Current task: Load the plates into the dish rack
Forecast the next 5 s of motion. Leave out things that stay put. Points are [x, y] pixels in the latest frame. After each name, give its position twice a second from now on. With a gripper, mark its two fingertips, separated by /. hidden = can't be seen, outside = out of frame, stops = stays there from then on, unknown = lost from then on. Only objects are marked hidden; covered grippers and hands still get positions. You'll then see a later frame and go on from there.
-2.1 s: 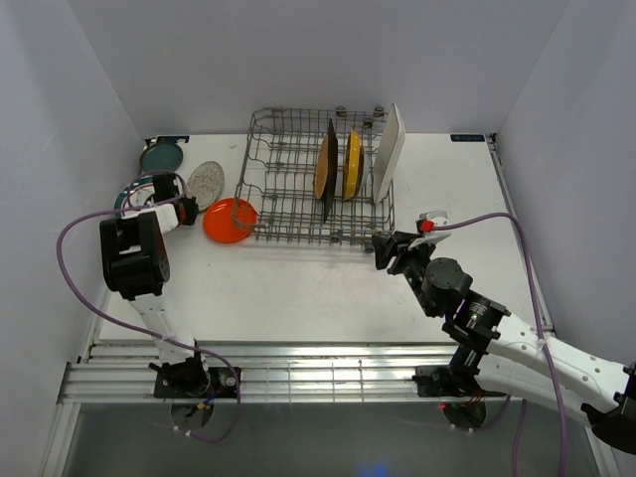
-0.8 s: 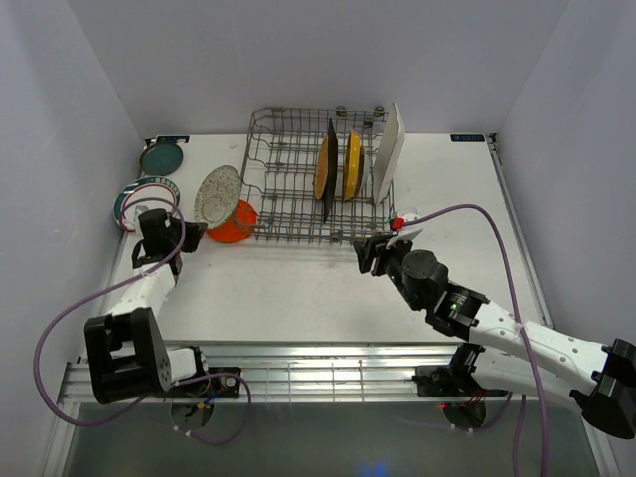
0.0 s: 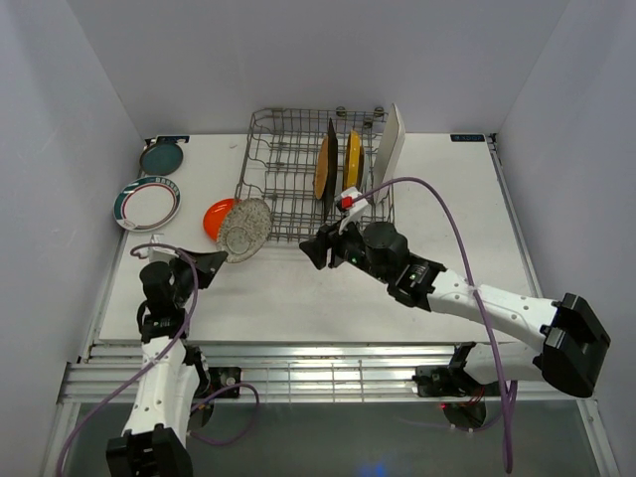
speckled beige plate: [244, 231] [251, 235] [254, 237] [255, 237] [257, 238] [270, 229] [284, 219] hidden hidden hidden hidden
left gripper: [227, 251]/[228, 254] [232, 255]/[233, 258] [236, 256]/[237, 259] [237, 255]/[237, 258] [239, 255]/[239, 259] [240, 254]/[241, 258] [242, 252]/[244, 255] [244, 250]/[246, 253] stops
right gripper: [299, 244]/[321, 231] [277, 229]/[297, 211] [266, 221]/[284, 201] [268, 218]/[279, 208] [272, 217]/[277, 214] [285, 208]/[289, 206] [301, 193]/[305, 191] [307, 177]/[311, 176] [306, 167]/[310, 166] stops

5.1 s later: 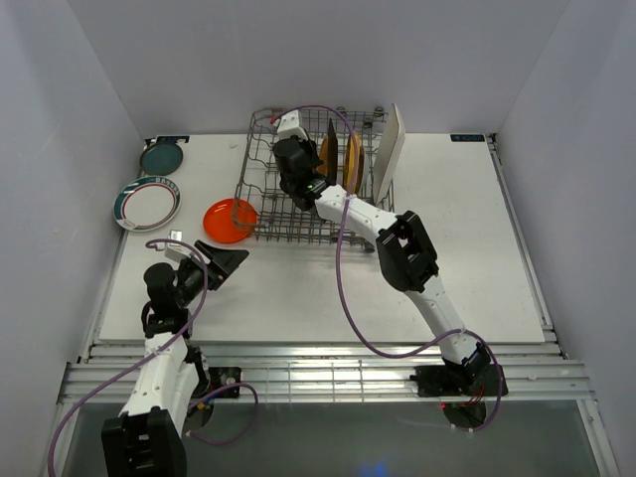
right gripper: [306, 164]/[310, 163] [306, 166]/[310, 165] [307, 175]/[311, 174] [307, 181]/[311, 180] [307, 181]/[311, 180] [307, 192]/[311, 191] [308, 194]/[313, 193] [306, 193]/[317, 191] [306, 189]/[320, 187] [314, 193]/[329, 190] [322, 197]/[337, 194]

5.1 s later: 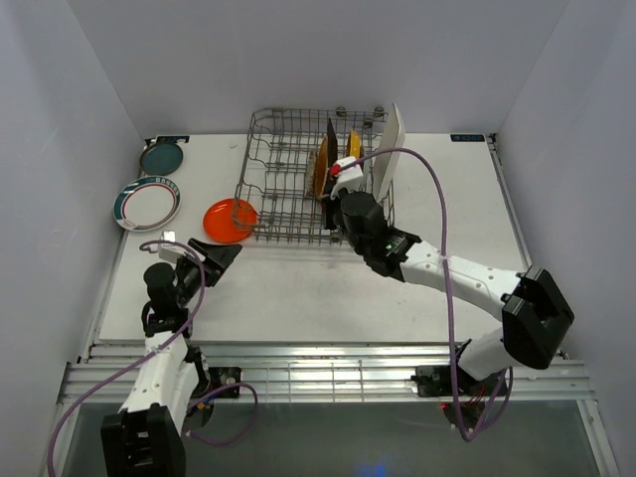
white plate with green and red rim: [147, 204] [147, 204] [147, 204] [147, 204] [147, 204] [147, 203] [148, 199] [152, 202] [158, 185] [186, 194] [214, 204]
left gripper: [238, 243]/[242, 246] [216, 229]/[213, 255] [181, 223]/[189, 252] [164, 223]/[177, 251] [159, 210]/[171, 234] [159, 207]/[169, 226] [158, 210]/[163, 214] [159, 217]/[164, 221] [168, 209]/[172, 212] [191, 220]/[194, 223] [210, 233]/[212, 236]
right gripper: [324, 198]/[339, 195] [349, 230]/[364, 224] [364, 236]/[380, 233] [364, 236]/[380, 233] [362, 237]/[378, 234] [361, 238]/[376, 235] [359, 239]/[375, 236] [358, 240]/[373, 236] [354, 241]/[370, 236] [344, 242]/[358, 237] [327, 246]/[341, 238]

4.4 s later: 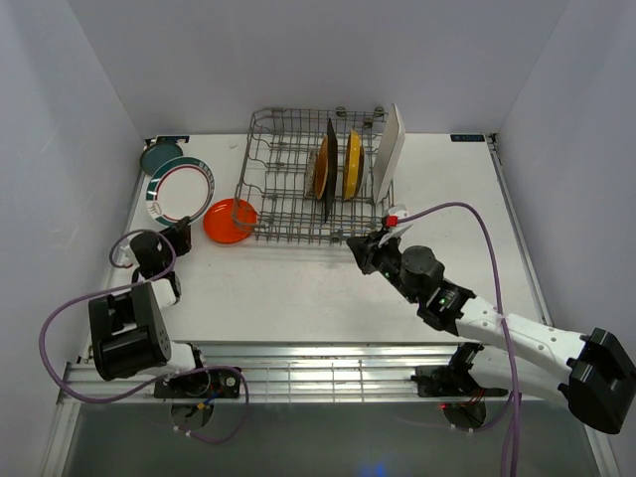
white plate with green and red rim: [180, 192] [208, 201] [239, 214] [257, 222] [260, 225] [260, 225] [261, 225] [268, 229] [275, 193] [281, 165] [280, 145]
left gripper: [187, 218]/[190, 221] [206, 231]/[208, 234] [227, 242]/[228, 245] [241, 249]/[243, 252] [244, 249]/[245, 252] [244, 249]/[245, 252] [245, 249]/[245, 254] [248, 247]/[243, 264] [247, 245]/[246, 259] stops
right gripper: [347, 241]/[362, 236] [331, 246]/[345, 238] [301, 246]/[316, 236] [284, 240]/[302, 229] [287, 233]/[302, 224] [294, 227]/[301, 224] [297, 225]/[301, 223] [301, 220]/[305, 218] [305, 190]/[309, 188] [300, 167]/[304, 166] [283, 153]/[289, 152]

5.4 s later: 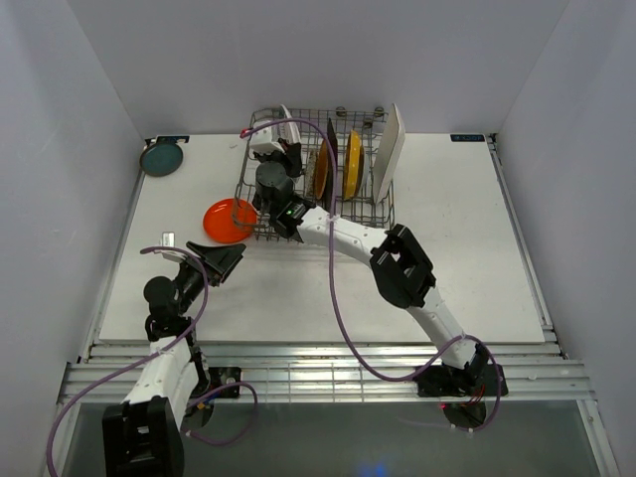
white plate with green and red rim: [289, 141] [295, 140] [298, 145] [299, 153] [298, 159] stops
left gripper: [245, 244]/[243, 257] [245, 244]/[243, 256] [244, 244]/[242, 255] [243, 243]/[241, 254] [243, 243]/[241, 253] [243, 243]/[241, 253] [243, 243]/[241, 253] [243, 243]/[241, 253] [243, 243]/[241, 254] [237, 239]/[235, 256] [214, 213]/[210, 236]
right gripper: [291, 147]/[297, 145] [296, 145]/[302, 143] [298, 148]/[304, 146] [299, 155]/[305, 154] [297, 162]/[303, 161] [296, 164]/[302, 163] [293, 162]/[304, 162] [269, 158]/[306, 155] [267, 161]/[317, 158] [305, 170]/[363, 167] [352, 200]/[414, 191]

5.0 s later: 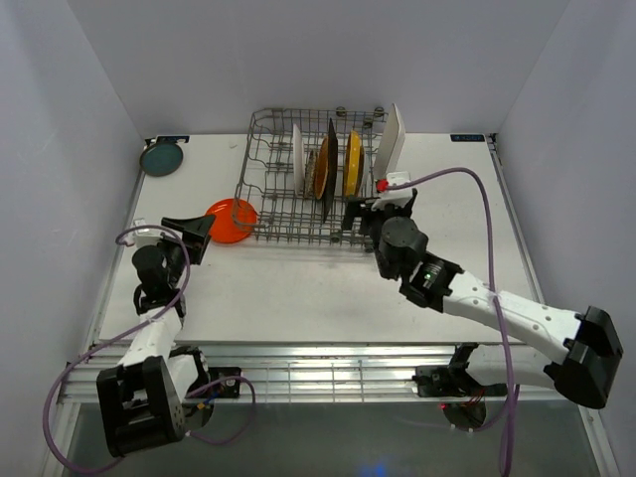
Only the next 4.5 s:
small dark teal plate: [161, 159] [161, 159] [161, 159] [161, 159] [161, 159] [161, 159] [161, 157] [164, 155] [171, 157] [172, 149]
left gripper: [216, 215]/[211, 237] [193, 187]/[194, 213] [179, 175]/[186, 200] [166, 168]/[179, 190] [162, 159]/[170, 180] [163, 158]/[169, 177] [162, 163]/[168, 172] [163, 167]/[167, 171] [168, 171]/[173, 174] [170, 167]/[175, 169]
right gripper: [351, 199]/[414, 190] [362, 216]/[410, 210] [377, 224]/[418, 219] [392, 229]/[428, 225] [392, 233]/[427, 229] [392, 234]/[428, 231] [393, 234]/[428, 231] [393, 235]/[428, 232] [391, 235]/[426, 232] [385, 235]/[421, 231]

